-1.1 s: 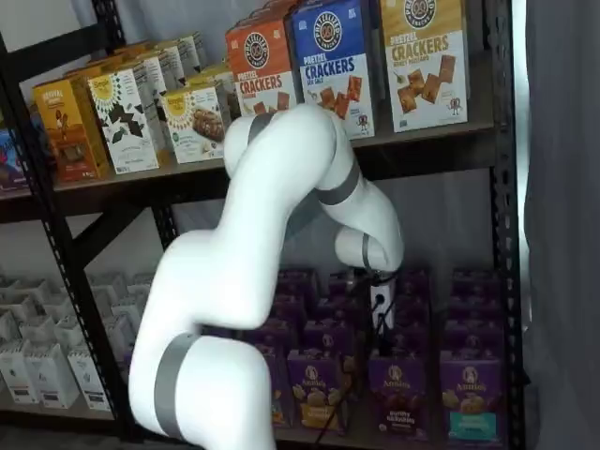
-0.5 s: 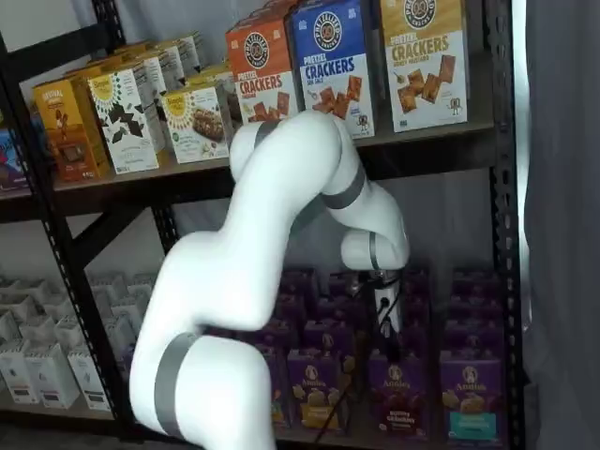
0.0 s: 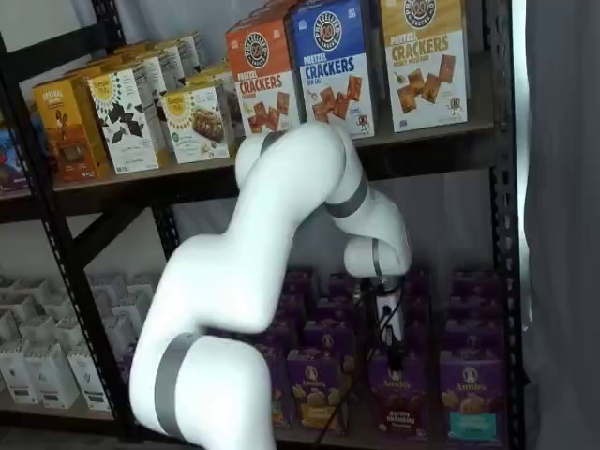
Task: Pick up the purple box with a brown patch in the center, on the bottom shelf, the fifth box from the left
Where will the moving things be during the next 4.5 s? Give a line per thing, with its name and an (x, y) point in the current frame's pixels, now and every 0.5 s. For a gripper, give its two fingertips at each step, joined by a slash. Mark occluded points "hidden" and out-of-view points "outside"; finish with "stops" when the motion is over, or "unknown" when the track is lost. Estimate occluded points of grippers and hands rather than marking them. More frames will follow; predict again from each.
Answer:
purple Annie's box with brown patch: (398, 395) (398, 395) (398, 395) (398, 395) (398, 394) (399, 393) (396, 392) (393, 392) (380, 394) (361, 403)
gripper: (396, 364)/(398, 336) (396, 371)/(399, 343) (398, 376)/(401, 348) (398, 377)/(400, 356) (399, 374)/(401, 359) (400, 374)/(402, 359) (400, 372)/(401, 364) (396, 370)/(397, 362) (385, 370)/(386, 361) (366, 381)/(367, 372)

